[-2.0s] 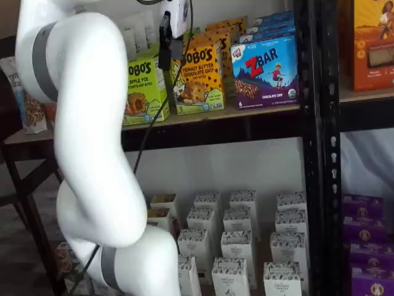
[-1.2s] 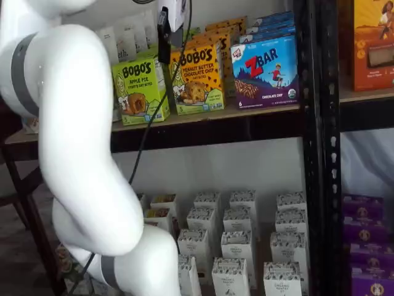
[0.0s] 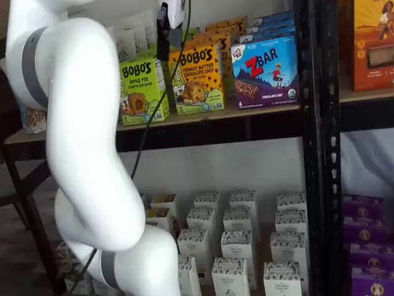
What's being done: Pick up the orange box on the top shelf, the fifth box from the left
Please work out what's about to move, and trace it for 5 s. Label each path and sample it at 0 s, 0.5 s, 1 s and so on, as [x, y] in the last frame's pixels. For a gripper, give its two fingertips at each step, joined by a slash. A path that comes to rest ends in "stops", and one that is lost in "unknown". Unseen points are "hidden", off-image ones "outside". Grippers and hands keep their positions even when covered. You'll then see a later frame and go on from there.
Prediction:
gripper: [165, 58]/[176, 45] [163, 52]/[175, 38] [171, 52]/[181, 34] [176, 51]/[186, 32] [181, 51]/[190, 30] [187, 50]/[194, 26] [190, 52]/[196, 28] [193, 50]/[198, 25] [195, 49]/[201, 25] [197, 49]/[202, 27] [198, 50]/[204, 33]

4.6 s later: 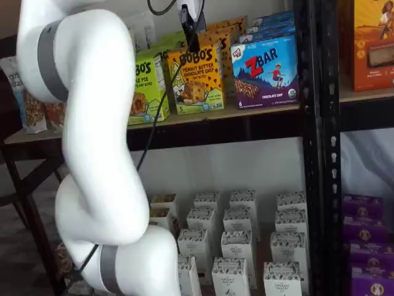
gripper: [196, 49]/[202, 29] [198, 51]/[205, 34] [201, 56]/[207, 40] [203, 62]/[210, 47] [203, 65]/[208, 52] [204, 64]/[208, 54] [203, 63]/[207, 54] [202, 63]/[206, 54] [202, 62]/[205, 56] [204, 62]/[206, 56] [200, 60]/[203, 54]

